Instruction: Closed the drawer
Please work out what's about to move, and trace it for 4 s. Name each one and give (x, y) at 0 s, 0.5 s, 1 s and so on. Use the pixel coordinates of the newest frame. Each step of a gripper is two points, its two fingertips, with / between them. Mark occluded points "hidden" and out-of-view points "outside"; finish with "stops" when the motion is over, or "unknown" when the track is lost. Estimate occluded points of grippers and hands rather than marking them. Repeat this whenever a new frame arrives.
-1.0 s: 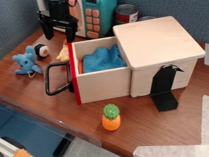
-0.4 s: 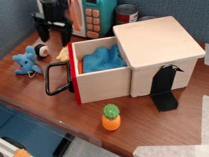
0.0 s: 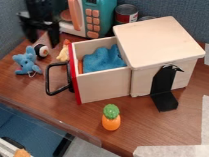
wooden drawer with red front and black handle: (101, 69) (101, 69) (101, 69) (102, 69) (104, 70) (126, 66) (143, 64) (150, 62) (151, 62)
black robot gripper: (33, 43)/(54, 47) (36, 64)/(56, 65) (39, 84)/(57, 84) (43, 93)/(54, 92) (48, 92)/(55, 91) (70, 91)/(76, 90) (87, 88)/(92, 87) (95, 92)/(101, 91) (80, 87)/(102, 84)

